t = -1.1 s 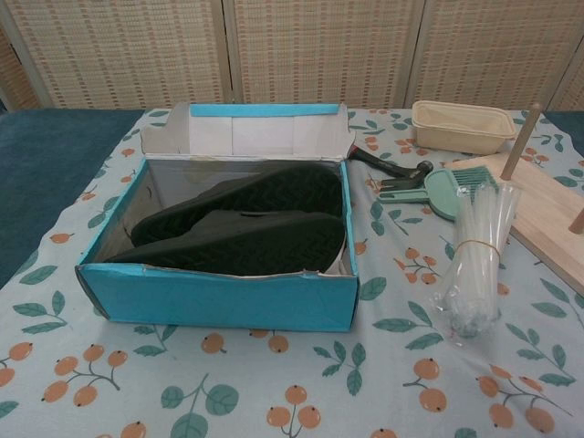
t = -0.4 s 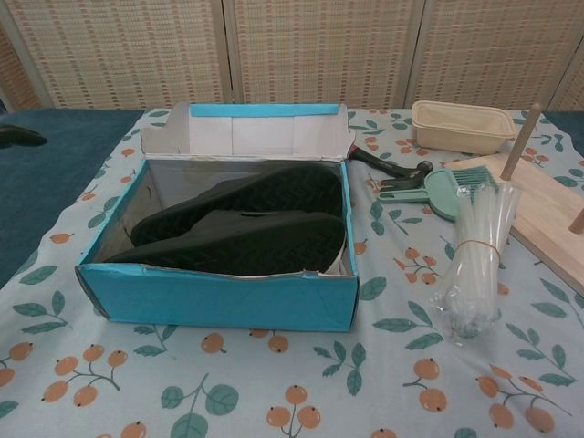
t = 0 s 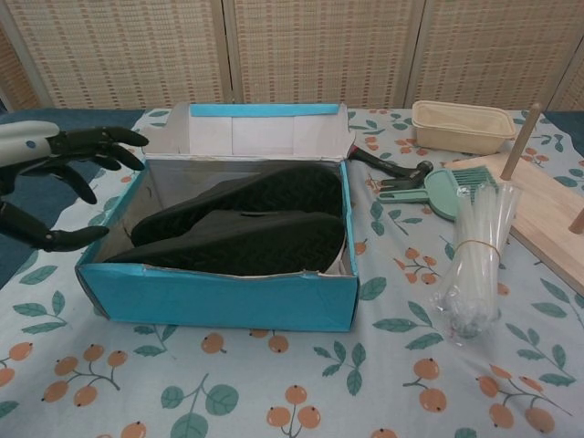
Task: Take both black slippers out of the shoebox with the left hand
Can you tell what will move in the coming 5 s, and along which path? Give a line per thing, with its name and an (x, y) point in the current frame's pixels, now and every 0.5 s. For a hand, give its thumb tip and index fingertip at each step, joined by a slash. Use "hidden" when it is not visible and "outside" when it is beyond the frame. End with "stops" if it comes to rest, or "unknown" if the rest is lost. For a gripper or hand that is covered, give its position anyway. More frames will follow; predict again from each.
black slipper: (232, 248) (231, 249) (230, 250) (228, 253) (217, 233) (174, 157) (48, 88) (0, 146) (0, 193) (3, 203) (7, 207)
five-fingered robot hand: (108, 230)/(149, 142) (173, 258)/(207, 194) (182, 259)/(204, 217) (190, 273)/(200, 222) (193, 251)/(198, 198) (152, 172)/(152, 113) (44, 95)/(29, 33) outside outside outside outside

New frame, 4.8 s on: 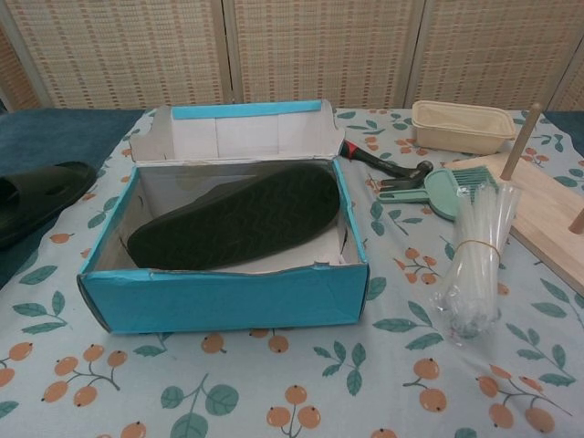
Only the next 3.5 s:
black slipper: (236, 220) (236, 220) (236, 221) (219, 207) (142, 115) (48, 103) hidden hidden
five-fingered robot hand: outside (120, 190)/(132, 107) (200, 240)/(211, 170) (185, 225)/(184, 183) (99, 126)/(95, 74) outside outside outside

